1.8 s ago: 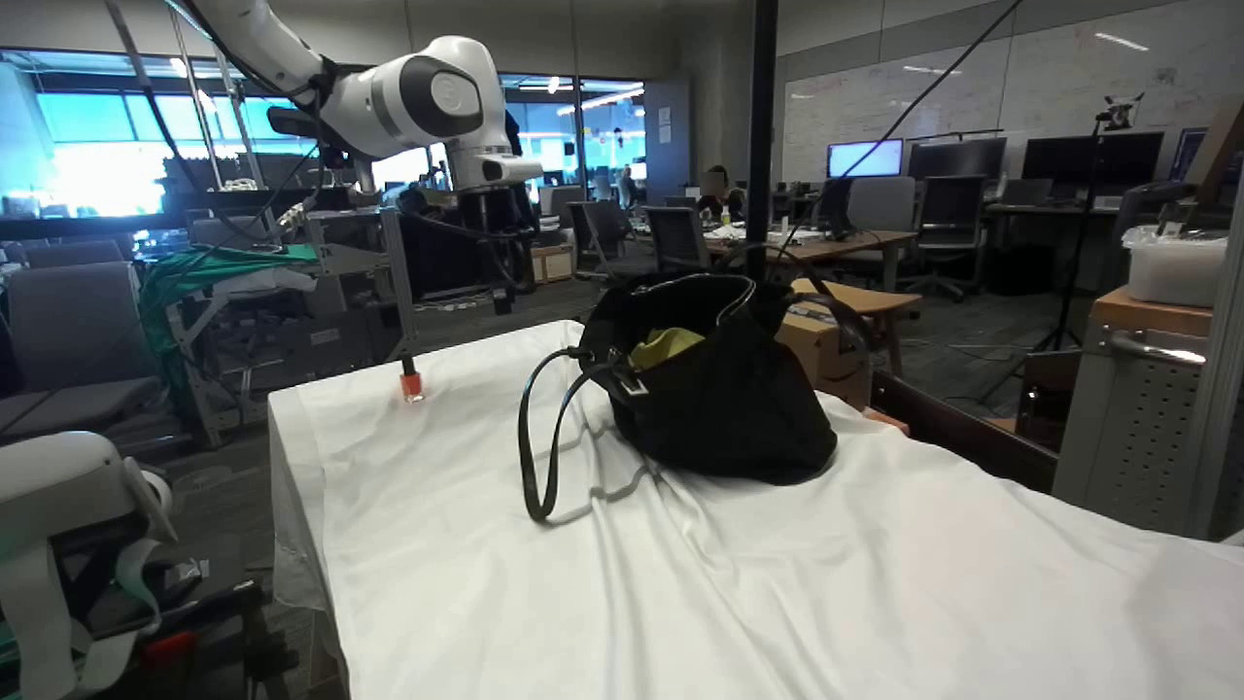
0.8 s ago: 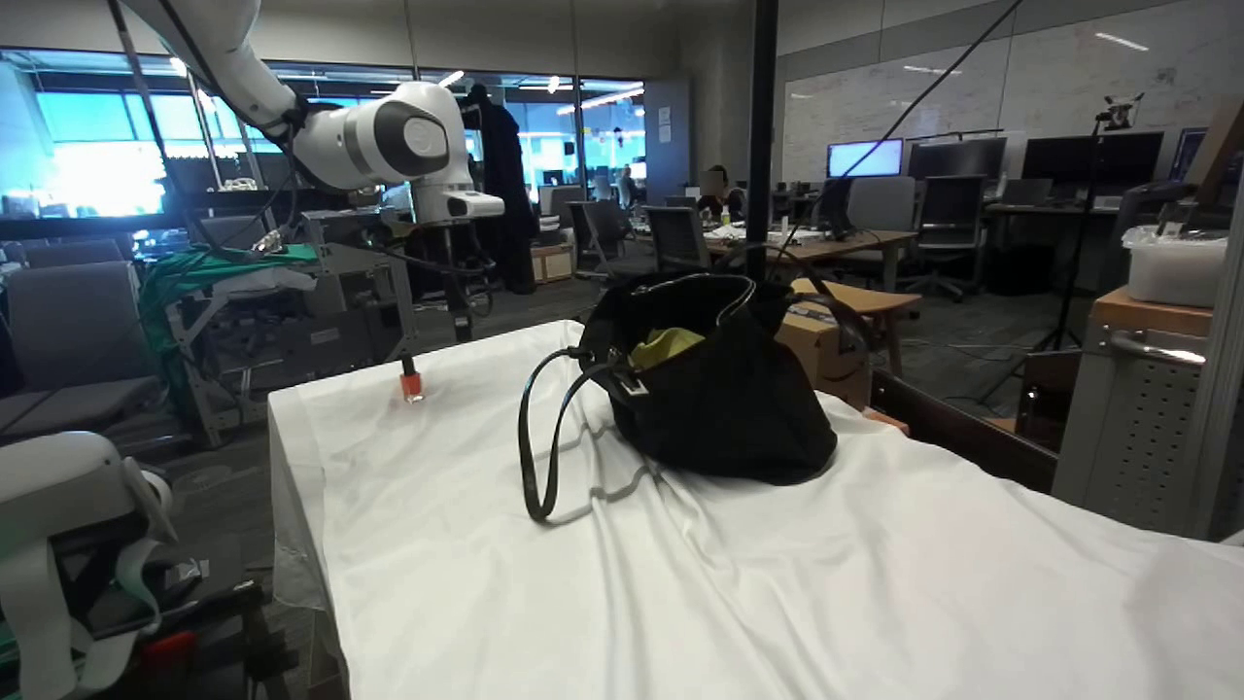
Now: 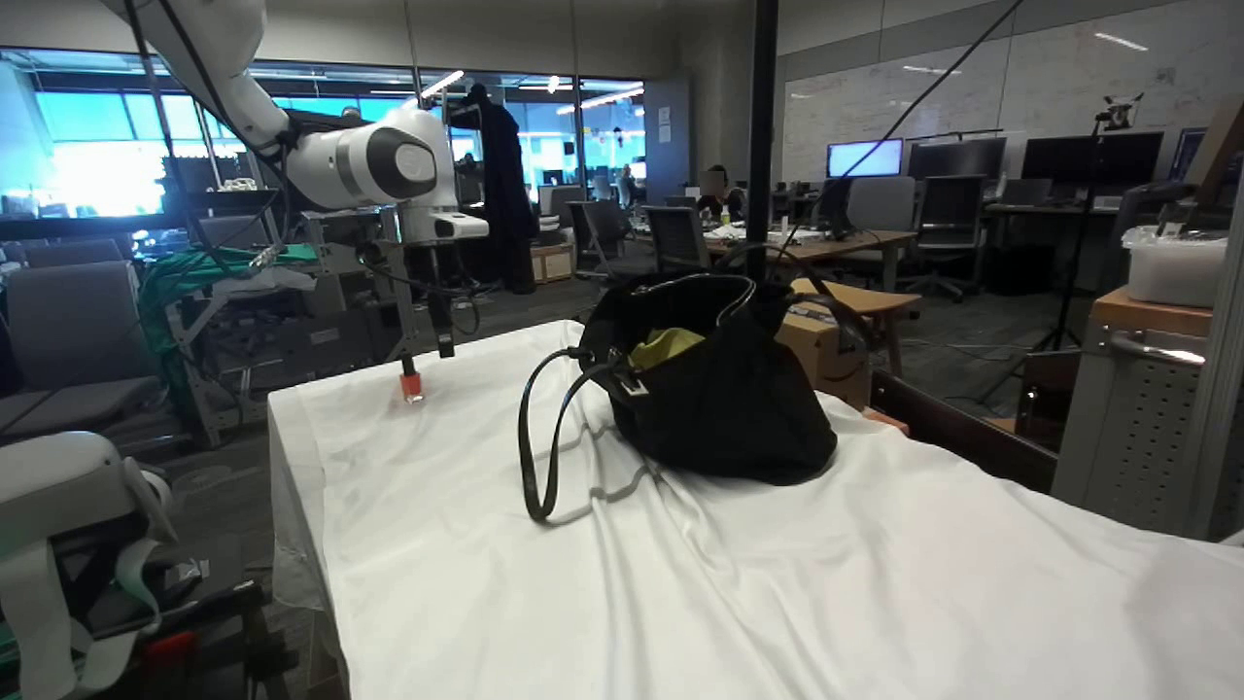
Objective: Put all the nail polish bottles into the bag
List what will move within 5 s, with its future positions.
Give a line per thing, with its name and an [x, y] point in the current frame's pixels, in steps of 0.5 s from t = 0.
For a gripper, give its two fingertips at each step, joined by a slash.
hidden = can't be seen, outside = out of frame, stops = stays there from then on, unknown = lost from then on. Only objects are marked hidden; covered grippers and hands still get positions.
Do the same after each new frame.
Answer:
gripper: [448, 356]/[447, 345] [435, 361]/[431, 349] [417, 366]/[410, 355] [400, 373]/[392, 362] [400, 379]/[389, 368] [403, 382]/[389, 369] [403, 388]/[387, 374] [403, 392]/[385, 378] [404, 391]/[385, 377] [409, 393]/[388, 379] [415, 397]/[393, 382]

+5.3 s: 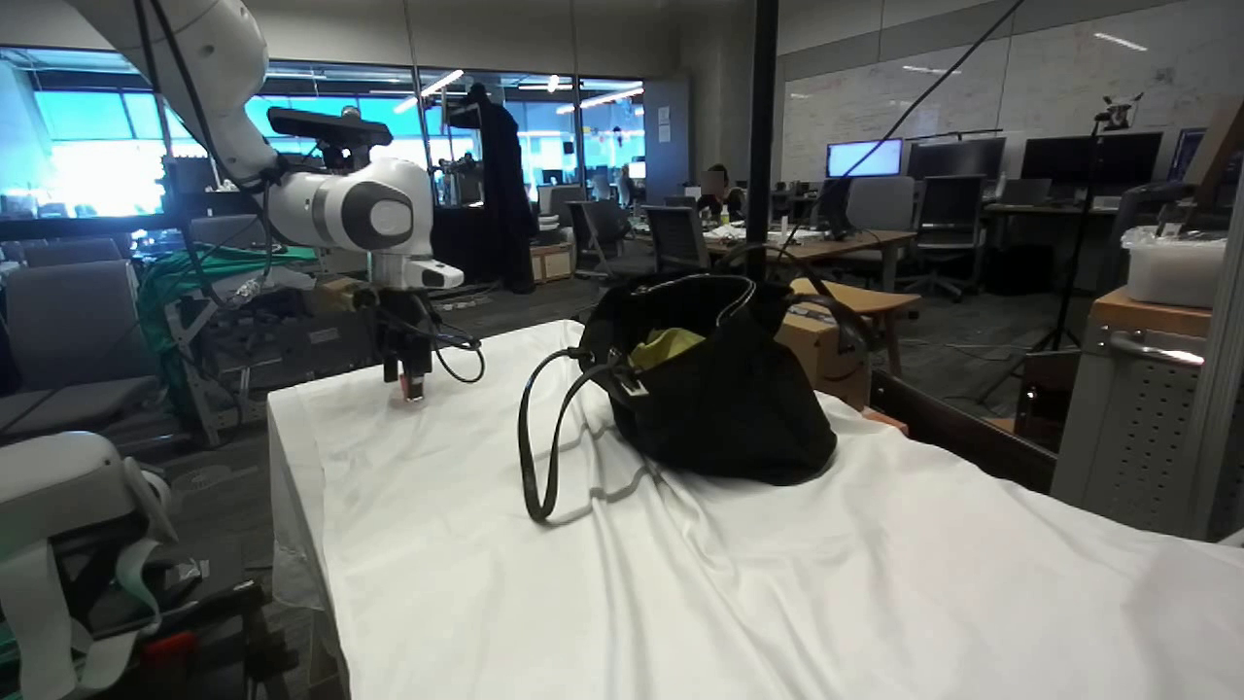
red nail polish bottle with black cap: [410, 381] [410, 381] [413, 378] [420, 371] [427, 364] [457, 344] [503, 315] [563, 276] [605, 252] [637, 263] hidden
gripper: [414, 396]/[392, 381] [411, 399]/[395, 387] [408, 399]/[398, 392] [411, 398]/[401, 392] [420, 389]/[412, 382] [442, 365]/[435, 359] [498, 337]/[491, 333] [562, 294]/[554, 289] [601, 271]/[594, 267] [631, 283]/[624, 278] [656, 295]/[645, 289]

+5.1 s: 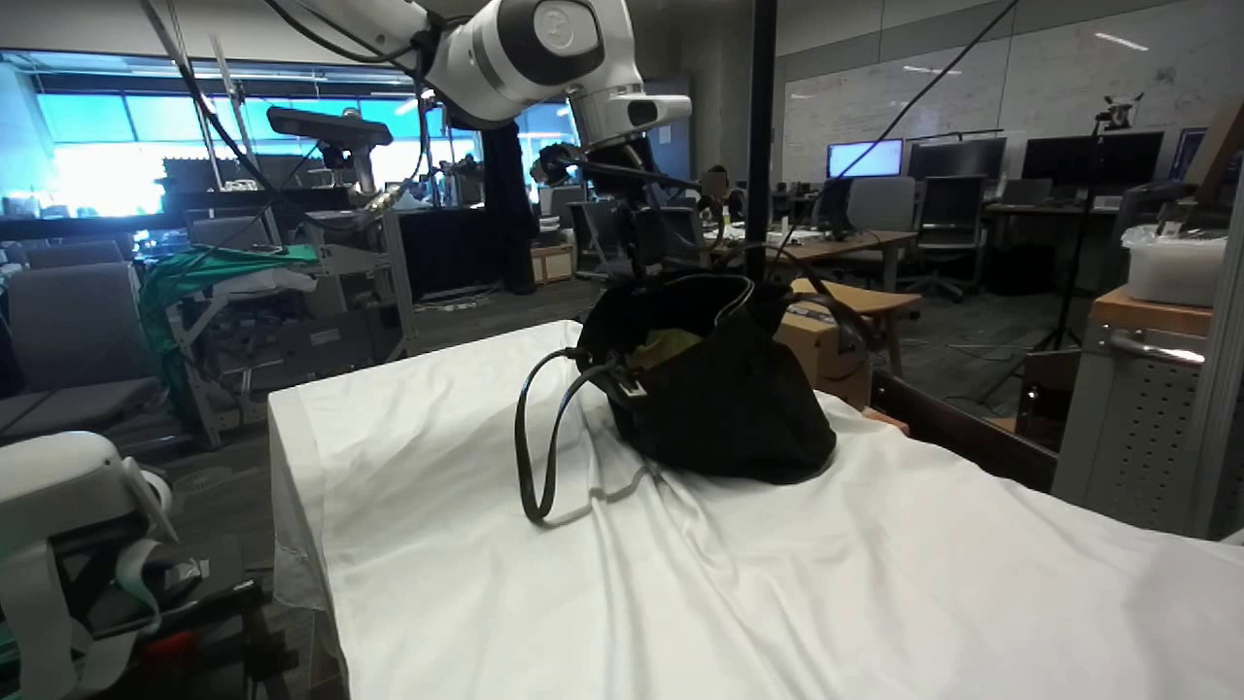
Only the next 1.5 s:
gripper: [659, 295]/[646, 287] [645, 284]/[626, 276] [547, 260]/[527, 256] [457, 237]/[442, 234]

